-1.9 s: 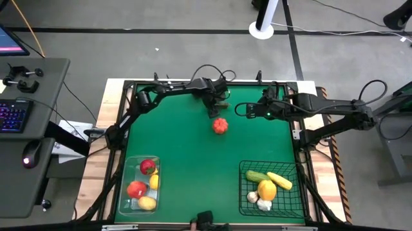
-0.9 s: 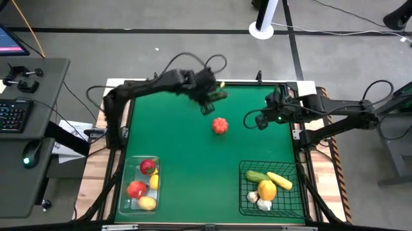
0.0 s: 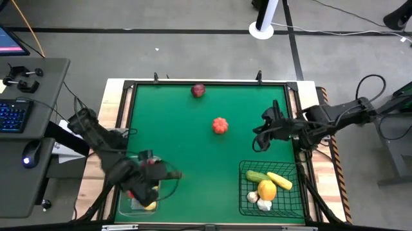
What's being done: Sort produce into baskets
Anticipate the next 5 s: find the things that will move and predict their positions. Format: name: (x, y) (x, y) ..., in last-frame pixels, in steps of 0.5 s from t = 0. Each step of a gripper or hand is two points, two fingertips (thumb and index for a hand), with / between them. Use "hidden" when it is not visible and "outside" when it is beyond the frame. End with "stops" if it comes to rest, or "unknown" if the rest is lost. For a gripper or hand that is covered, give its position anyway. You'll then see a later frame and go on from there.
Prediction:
dark green cucumber: (174, 175) (224, 194) (254, 185) (249, 189) (245, 192) stops
red bell pepper: (220, 126) (220, 126) (220, 126) (220, 126) (220, 126) (220, 126) (219, 127) (217, 126) (199, 130) (191, 144) (196, 158)
yellow bell pepper: (267, 190) (267, 190) (267, 190) (276, 192) (281, 194) stops
robot's left gripper: (160, 174)/(160, 177) (213, 189)/(213, 191) (251, 177)/(250, 181) (244, 169)/(242, 181) (184, 126)/(185, 137) (160, 108)/(163, 118) (165, 113)/(169, 120) (173, 121)/(177, 129) (160, 106)/(162, 114) (164, 131)/(164, 141) (167, 147)/(164, 157)
robot's right gripper: (253, 130)/(253, 130) (263, 148)/(263, 148) (262, 144)/(262, 144) (262, 143)/(262, 143) (232, 143)/(240, 137) (214, 129)/(224, 119) (215, 126)/(224, 115) (213, 136)/(223, 127) (192, 134)/(196, 126) (178, 158)/(180, 148) (181, 168)/(184, 158)

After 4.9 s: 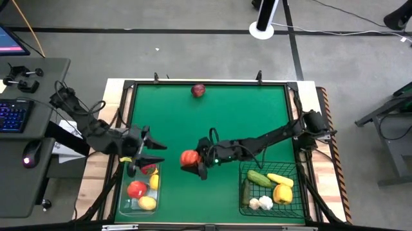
red bell pepper: (191, 158) (230, 157) (257, 175) (258, 190) stops
dark red apple: (198, 90) (198, 90) (198, 90) (198, 90) (198, 90) (198, 90) (198, 90) (198, 93) (197, 92) (190, 108) (171, 154)
robot's left gripper: (167, 149)/(164, 159) (178, 142)/(179, 152) (223, 153)/(221, 165) (230, 144)/(229, 156) (193, 104)/(200, 110) (195, 91)/(201, 101) (193, 84)/(202, 93) (197, 86)/(205, 95) (194, 91)/(200, 100) (191, 105)/(195, 114) (170, 156)/(173, 161)
robot's right gripper: (180, 166)/(183, 156) (220, 167)/(223, 155) (257, 183)/(263, 170) (251, 175)/(258, 164) (241, 160)/(248, 148) (236, 147)/(246, 138) (233, 135)/(245, 130) (233, 133)/(244, 128) (232, 133)/(244, 128) (236, 136)/(247, 129) (239, 147)/(247, 136)

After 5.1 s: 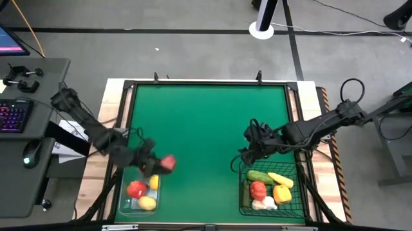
dark red apple: (167, 164) (147, 184) (141, 192) (148, 192) stops
red-orange pomegranate: (136, 189) (136, 189) (136, 189) (137, 185) (139, 178) stops
robot's left gripper: (169, 166)/(171, 171) (140, 184)/(145, 194) (137, 189)/(141, 203) (140, 184)/(143, 202) (153, 178)/(152, 197) (177, 122)/(179, 138) (169, 130)/(169, 130) (165, 128)/(165, 128) (163, 124)/(163, 124) (164, 125)/(164, 125) (161, 123)/(161, 123)
robot's right gripper: (239, 149)/(247, 138) (237, 154)/(245, 144) (234, 156)/(243, 147) (232, 157)/(240, 147) (235, 148)/(242, 137) (241, 139)/(249, 129) (240, 133)/(248, 126) (251, 137)/(255, 132) (255, 136)/(255, 136) (260, 125)/(260, 125) (259, 126)/(259, 126)

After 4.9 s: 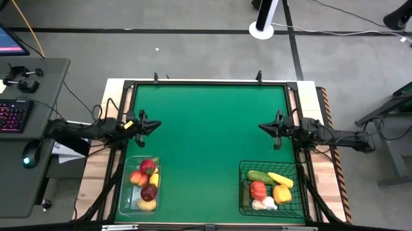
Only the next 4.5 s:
human hand: outside outside outside outside outside outside (1, 196)/(13, 192) (6, 186)/(17, 180) (13, 169)/(23, 160) (19, 156)/(28, 144)

